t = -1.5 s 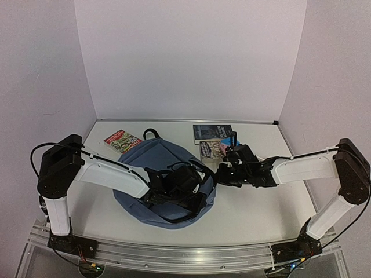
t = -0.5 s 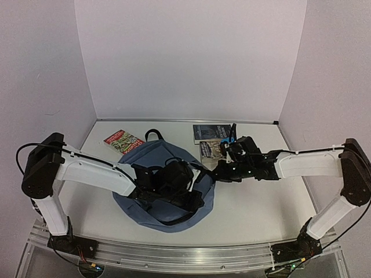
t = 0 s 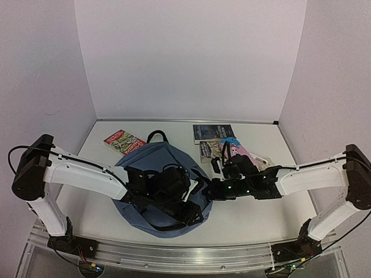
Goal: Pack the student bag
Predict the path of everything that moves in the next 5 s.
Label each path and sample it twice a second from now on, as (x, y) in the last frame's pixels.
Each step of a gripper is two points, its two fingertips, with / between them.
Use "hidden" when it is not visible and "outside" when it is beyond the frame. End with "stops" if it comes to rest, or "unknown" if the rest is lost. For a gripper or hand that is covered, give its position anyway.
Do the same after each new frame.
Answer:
left gripper: (198, 224)/(201, 221) (199, 222)/(202, 219) (200, 220)/(203, 217) (200, 221)/(203, 218) (200, 225)/(203, 222) (198, 219)/(203, 214) (205, 205)/(212, 199) (214, 201)/(220, 195) (208, 204)/(211, 200) (201, 208)/(204, 206) (200, 212)/(203, 209)
right gripper: (203, 194)/(203, 192) (210, 189)/(210, 187) (217, 185)/(217, 182) (216, 181)/(216, 178) (210, 177)/(210, 174) (207, 174)/(207, 171) (208, 172)/(208, 170) (208, 171)/(208, 169) (208, 171)/(208, 169) (205, 174)/(205, 171) (200, 173)/(200, 171)

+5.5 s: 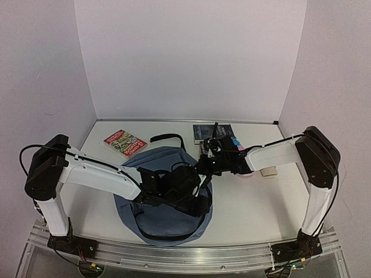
blue backpack: (163, 195) (164, 192) (166, 189) stops
left gripper: (204, 215)/(208, 211) (202, 205)/(208, 201) (208, 187)/(214, 180) (204, 178)/(211, 169) (199, 183)/(205, 174) (207, 191)/(213, 182) (210, 194)/(215, 187) (214, 197)/(218, 193) (216, 200)/(219, 197) (209, 198)/(212, 195) (203, 195)/(205, 193)
right gripper: (195, 169)/(195, 167) (211, 155)/(206, 147) (229, 160)/(221, 150) (231, 186)/(222, 178) (222, 206)/(216, 200) (219, 211)/(217, 208) stops

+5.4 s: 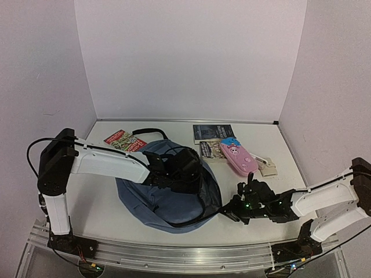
blue backpack: (167, 187) (163, 187) (159, 185) (157, 183) (157, 184) (160, 187) (161, 195) stops
left gripper: (197, 193)/(199, 191) (169, 171)/(171, 169) (151, 157)/(153, 155) (150, 156)/(152, 154) (143, 156)/(146, 153) (131, 156)/(133, 155) (132, 173)/(134, 171) (137, 179)/(140, 176) (143, 184)/(146, 181) (147, 188)/(151, 186) (140, 191)/(143, 188)
right gripper: (220, 212)/(219, 210) (217, 207)/(216, 205) (210, 204)/(206, 201) (197, 205)/(189, 199) (194, 209)/(189, 203) (211, 213)/(210, 210) (220, 208)/(219, 205) (214, 202)/(212, 197) (207, 196)/(204, 188) (200, 191)/(197, 181) (207, 195)/(200, 188)

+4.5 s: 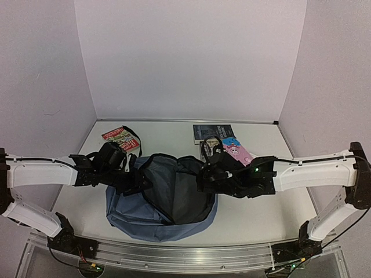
blue backpack: (161, 196) (161, 196) (162, 192) (162, 190) (165, 191) (167, 193) stops
left gripper: (148, 188)/(151, 185) (140, 191)/(143, 188) (131, 188)/(133, 185) (122, 184)/(125, 181) (126, 189)/(129, 186) (125, 187)/(132, 180) (110, 171)/(127, 157) (102, 158)/(116, 144) (104, 155)/(113, 144) (110, 154)/(115, 147) (110, 150)/(113, 146)
right gripper: (200, 191)/(197, 180) (206, 195)/(200, 187) (217, 193)/(213, 189) (224, 191)/(222, 189) (226, 191)/(225, 189) (225, 186)/(222, 180) (217, 174)/(211, 162) (191, 182)/(183, 172) (170, 192)/(163, 183) (165, 193)/(158, 184) (165, 194)/(158, 184)

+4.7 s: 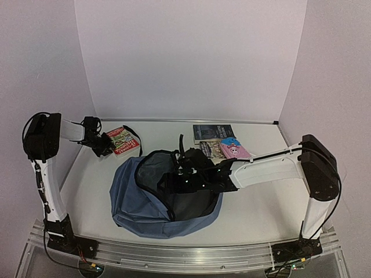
red paperback book: (121, 142) (119, 143) (115, 146) (106, 153) (106, 153) (106, 153) (108, 152) (111, 150) stops
left gripper: (112, 153)/(115, 148) (109, 148)/(112, 144) (104, 145)/(106, 141) (95, 144)/(98, 139) (93, 154)/(98, 146) (91, 165)/(98, 153) (93, 164)/(101, 152) (98, 162)/(104, 150) (98, 161)/(104, 151) (96, 156)/(103, 146) (97, 149)/(104, 141)
right gripper: (165, 193)/(157, 184) (166, 194)/(159, 185) (168, 193)/(160, 183) (171, 190)/(163, 180) (173, 190)/(166, 180) (176, 190)/(168, 180) (177, 191)/(169, 181) (177, 192)/(169, 182) (175, 184)/(168, 172) (167, 173)/(161, 161) (159, 169)/(154, 156)

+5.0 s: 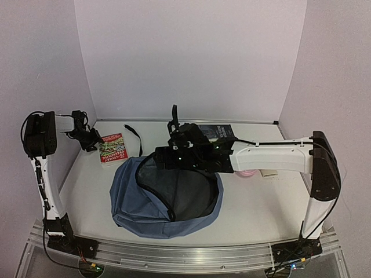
blue backpack: (165, 194) (166, 195) (169, 197) (179, 204) (183, 206) stops
red paperback book: (113, 149) (116, 150) (120, 153) (126, 160) (128, 162) (128, 162) (129, 161) (130, 158) (131, 156) stops
left gripper: (97, 149)/(104, 141) (102, 150)/(107, 144) (107, 152)/(111, 148) (111, 159)/(114, 155) (110, 162)/(116, 157) (110, 166)/(118, 160) (114, 168)/(120, 163) (116, 162)/(120, 159) (117, 159)/(120, 156) stops
right gripper: (159, 169)/(154, 156) (155, 165)/(149, 152) (148, 162)/(142, 150) (136, 165)/(131, 155) (137, 165)/(132, 158) (141, 166)/(136, 159) (140, 166)/(135, 160) (141, 162)/(136, 157) (142, 159)/(137, 154) stops

